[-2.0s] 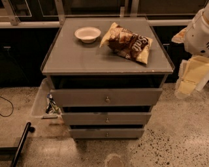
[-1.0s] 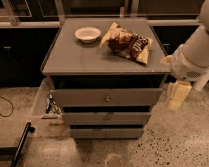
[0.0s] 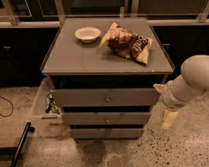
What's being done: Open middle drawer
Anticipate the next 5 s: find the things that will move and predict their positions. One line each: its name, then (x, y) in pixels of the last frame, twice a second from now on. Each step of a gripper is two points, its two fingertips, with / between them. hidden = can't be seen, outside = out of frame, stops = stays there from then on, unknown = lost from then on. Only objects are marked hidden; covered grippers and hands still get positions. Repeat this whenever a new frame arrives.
robot gripper with yellow fingers: (153, 85)/(164, 129) (153, 89)/(163, 131) (152, 99)/(160, 139) (152, 108)/(159, 145) (151, 117)/(158, 151) (151, 117)/(158, 152) (147, 115)/(154, 149) (144, 111)/(150, 145) (142, 109)/(148, 144) (140, 109)/(146, 142) (137, 108)/(143, 141)

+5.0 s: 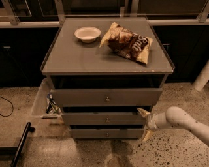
grey drawer with brass knob: (106, 117) (106, 117) (106, 117) (106, 117) (106, 117) (106, 118) (106, 119) (106, 119) (106, 120) (106, 121) (106, 122)
robot gripper with yellow fingers: (137, 108)/(143, 141) (133, 108)/(139, 139) (126, 106)/(132, 137) (125, 107)/(129, 135) (125, 110)/(126, 128) (124, 112)/(125, 123) (124, 112)/(125, 121) (124, 112)/(125, 121) (124, 113)/(125, 122) (124, 115)/(126, 125) (125, 116)/(126, 126)

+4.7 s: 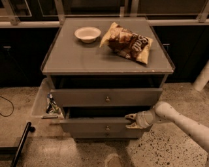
grey drawer with brass knob: (106, 122) (106, 121) (106, 122) (106, 124) (106, 126) (106, 126) (106, 126) (106, 126) (106, 128) (106, 131) (105, 132)
robot gripper with yellow fingers: (125, 116)/(126, 126) (124, 116)/(126, 125) (125, 117)/(126, 128) (129, 122)/(130, 133) (132, 126)/(133, 136) (134, 127)/(134, 137) (133, 127)/(134, 137) (132, 128)/(135, 141) (132, 132)/(136, 146) (134, 137)/(136, 148) (134, 139)/(136, 151)

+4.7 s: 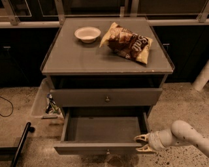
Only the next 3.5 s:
robot gripper with yellow fingers: (134, 139)/(136, 149) (133, 139)/(136, 152) (132, 140)/(136, 155) (132, 137)/(139, 160) (132, 137)/(141, 162) (133, 139)/(141, 161) (134, 135)/(144, 164) (134, 130)/(148, 166)

